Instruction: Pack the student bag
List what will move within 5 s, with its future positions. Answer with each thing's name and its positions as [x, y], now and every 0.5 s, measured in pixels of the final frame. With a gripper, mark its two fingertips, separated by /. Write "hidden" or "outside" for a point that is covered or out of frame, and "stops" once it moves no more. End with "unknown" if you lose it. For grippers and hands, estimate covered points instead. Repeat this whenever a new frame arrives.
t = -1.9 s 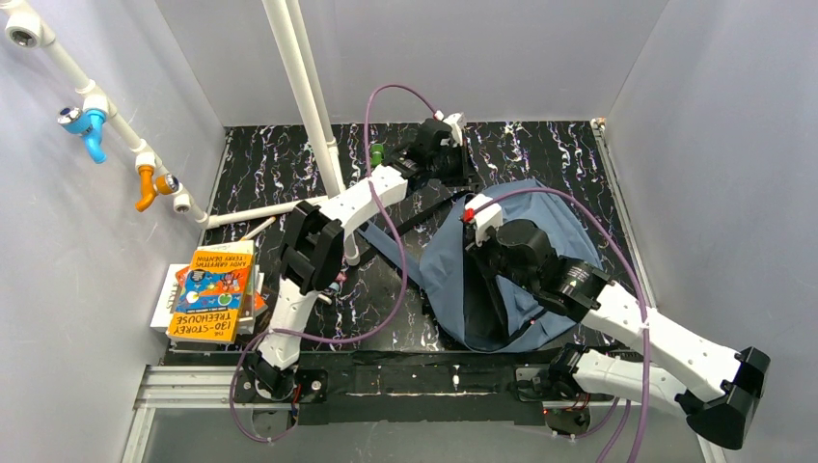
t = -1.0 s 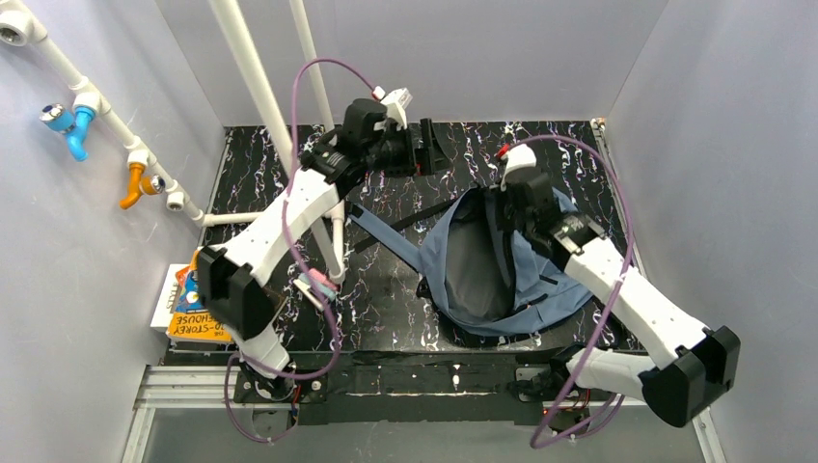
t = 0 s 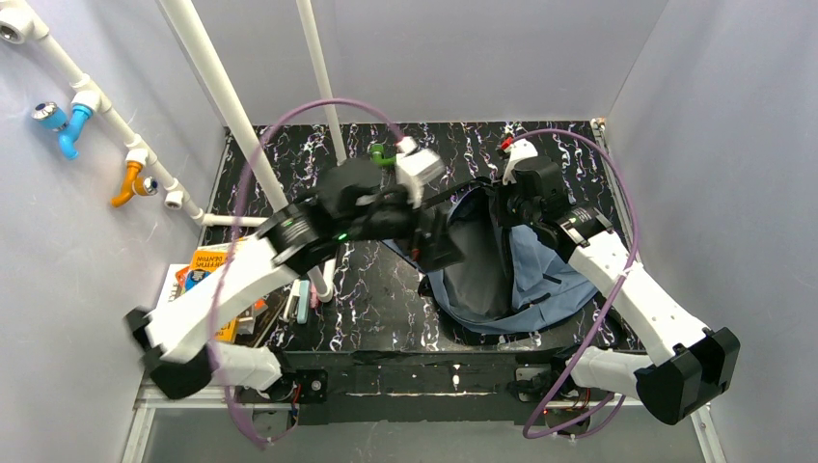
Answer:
white pipe frame with taps: [207, 153] [207, 153] [207, 153] [218, 151] [223, 148] [229, 145] [234, 142] [239, 141] [240, 137] stops
robot's left gripper: [437, 230]/[463, 254] [317, 251]/[353, 274] [268, 249]/[313, 262] [316, 216]/[360, 229] [344, 184]/[385, 194] [355, 158]/[395, 167] [354, 167]/[392, 180] [355, 173]/[393, 188] [361, 153]/[400, 161] [356, 186]/[393, 188] [348, 193]/[386, 193]

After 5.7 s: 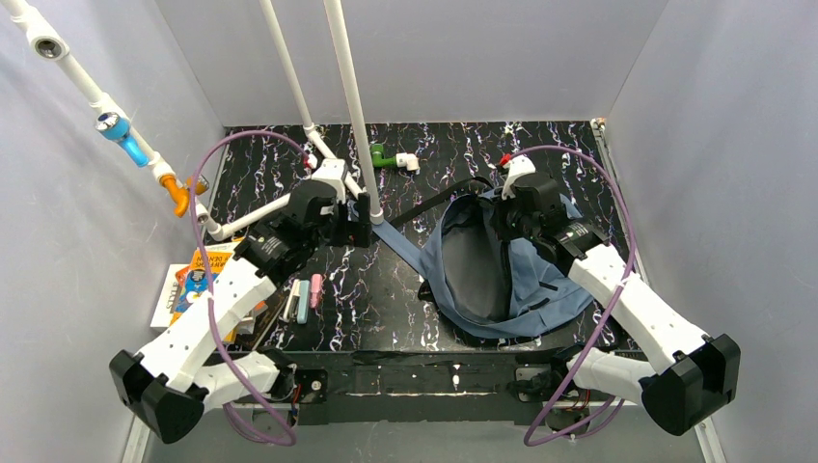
blue backpack: [505, 265] [509, 262] [512, 261] [518, 260] stops
orange and blue Treehouse book: [211, 295] [211, 295] [211, 295] [211, 295] [211, 295] [211, 294] [212, 292] [215, 288] [222, 286] [233, 286] [243, 288]
yellow and maroon paperback: [220, 293] [220, 293] [220, 293] [220, 293] [220, 293] [221, 293] [223, 293] [224, 292] [228, 292] [235, 291] [246, 290]
red-orange and green book: [224, 297] [224, 297] [224, 297] [224, 297] [224, 297] [224, 297] [224, 297] [224, 297] [226, 297] [234, 297] [244, 297]
robot's left gripper: [329, 223]/[368, 227] [306, 248]/[347, 250] [292, 236]/[334, 235] [261, 233]/[307, 231] [230, 251]/[274, 244] [220, 263]/[268, 251] [218, 272]/[266, 262] [214, 274]/[264, 265] [218, 274]/[267, 265] [222, 272]/[271, 265] [229, 271]/[276, 264]
robot's right gripper: [492, 221]/[493, 221] [519, 214]/[523, 213] [453, 221]/[492, 211] [359, 260]/[392, 251] [327, 288]/[353, 281] [263, 295]/[285, 292] [232, 296]/[254, 294] [230, 289]/[254, 287] [232, 282]/[252, 284] [243, 280]/[260, 285] [265, 280]/[282, 284]

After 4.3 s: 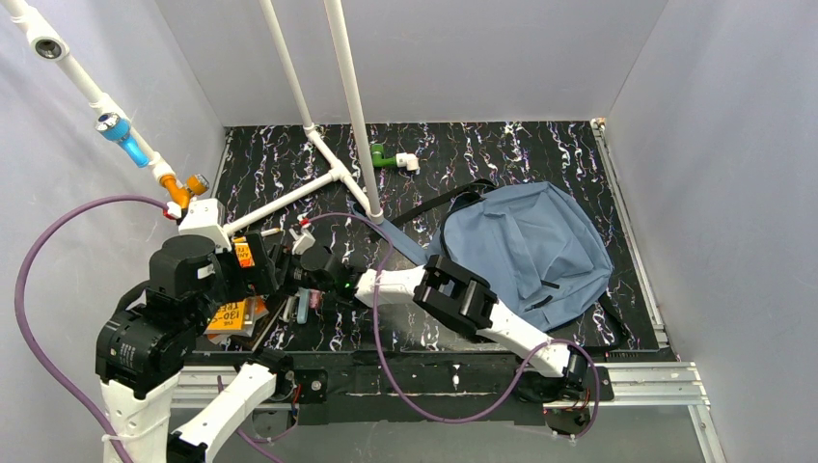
orange and blue Treehouse book: [227, 285] [241, 287] [241, 289] [239, 289] [239, 290] [239, 290] [239, 290] [238, 291] [238, 307] stops
yellow and maroon paperback: [230, 292] [242, 291] [246, 290] stops
robot's left gripper: [222, 272]/[271, 265] [228, 271]/[276, 264] [235, 272]/[281, 265] [242, 270]/[288, 263] [246, 269]/[291, 262] stops
robot's right gripper: [242, 279]/[260, 285] [265, 280]/[282, 285] [262, 270]/[289, 267] [252, 243]/[278, 235] [258, 253]/[273, 247] [287, 271]/[292, 269] [267, 255]/[287, 246] [260, 255]/[276, 247] [276, 268]/[280, 266] [275, 287]/[297, 279] [271, 279]/[289, 278]

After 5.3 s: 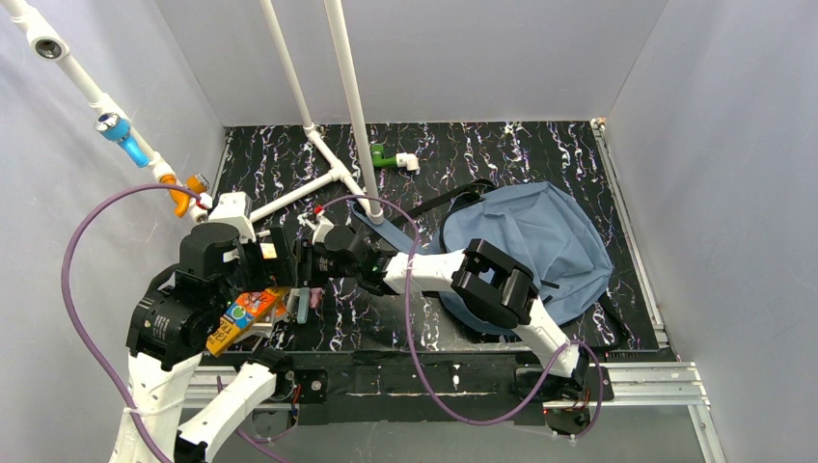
orange and blue Treehouse book: [238, 311] [237, 312] [237, 313] [246, 314] [306, 276] [390, 218] [409, 208] [405, 212] [385, 227] [356, 251] [356, 255]
robot's left gripper: [248, 265]/[293, 260] [250, 265]/[295, 261] [251, 266]/[296, 261] [253, 264]/[297, 260] [292, 248]/[329, 241] [333, 240]/[358, 224] [364, 236]/[370, 208] [375, 223]/[376, 212] [351, 237]/[354, 234] [331, 259]/[334, 257] [337, 257]/[341, 255]
robot's right gripper: [272, 283]/[285, 283] [270, 283]/[282, 284] [271, 290]/[283, 292] [280, 294]/[284, 295] [344, 267]/[347, 269] [455, 213]/[456, 217] [454, 215]/[453, 220] [454, 219]/[453, 223] [474, 220]/[492, 225] [450, 291]/[479, 275] [473, 277]/[501, 264]

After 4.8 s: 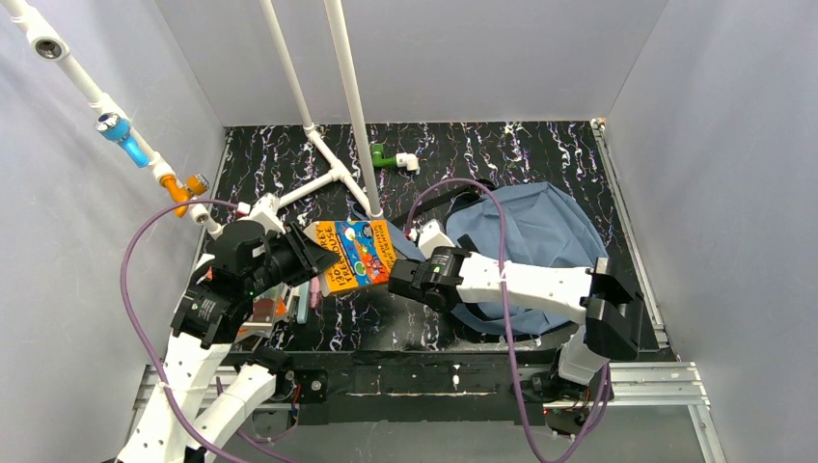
blue backpack: [521, 260] [521, 260] [521, 260] [511, 261] [508, 264] [505, 268] [502, 271] [501, 272] [508, 270] stops
orange and blue Treehouse book: [354, 256] [360, 255] [374, 258] [444, 280] [482, 259] hidden hidden hidden hidden hidden hidden
robot's left gripper: [333, 259]/[337, 257] [338, 257]/[342, 255] [353, 255]/[356, 253] [423, 274]/[427, 272] [462, 256]/[465, 254] [498, 246]/[501, 243] [493, 261]/[511, 248] [468, 264]/[500, 255] [407, 258]/[438, 264] [271, 235]/[304, 243] [250, 258]/[284, 272]
robot's right gripper: [464, 283]/[491, 267] [470, 281]/[497, 267] [492, 255]/[493, 255] [504, 245]/[504, 245] [506, 243]/[507, 243] [498, 243]/[499, 243] [499, 243]/[500, 243] [506, 239]/[507, 238] [483, 245]/[493, 244] [345, 290]/[379, 272] [280, 288]/[307, 284]

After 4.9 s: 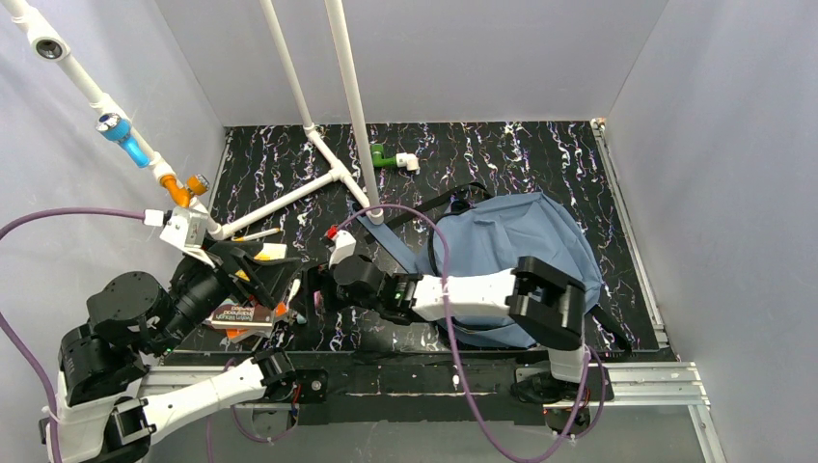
yellow and maroon paperback: [249, 287] [249, 287] [249, 287] [296, 278] [345, 270] [404, 259] [433, 241] [448, 217] stops
robot's left gripper: [266, 244]/[302, 257] [243, 264]/[276, 279] [241, 269]/[275, 285] [242, 269]/[275, 285] [249, 266]/[282, 278] [327, 255]/[359, 261] [403, 261]/[420, 243] [425, 270]/[434, 239] [431, 273]/[439, 240] [429, 253]/[430, 231] [422, 231]/[422, 222]
robot's right gripper: [291, 301]/[322, 290] [278, 270]/[297, 272] [269, 259]/[285, 262] [266, 257]/[271, 260] [320, 250]/[326, 252] [436, 233]/[443, 237] [464, 222]/[466, 229] [482, 210]/[483, 217] [480, 204]/[480, 212] stops

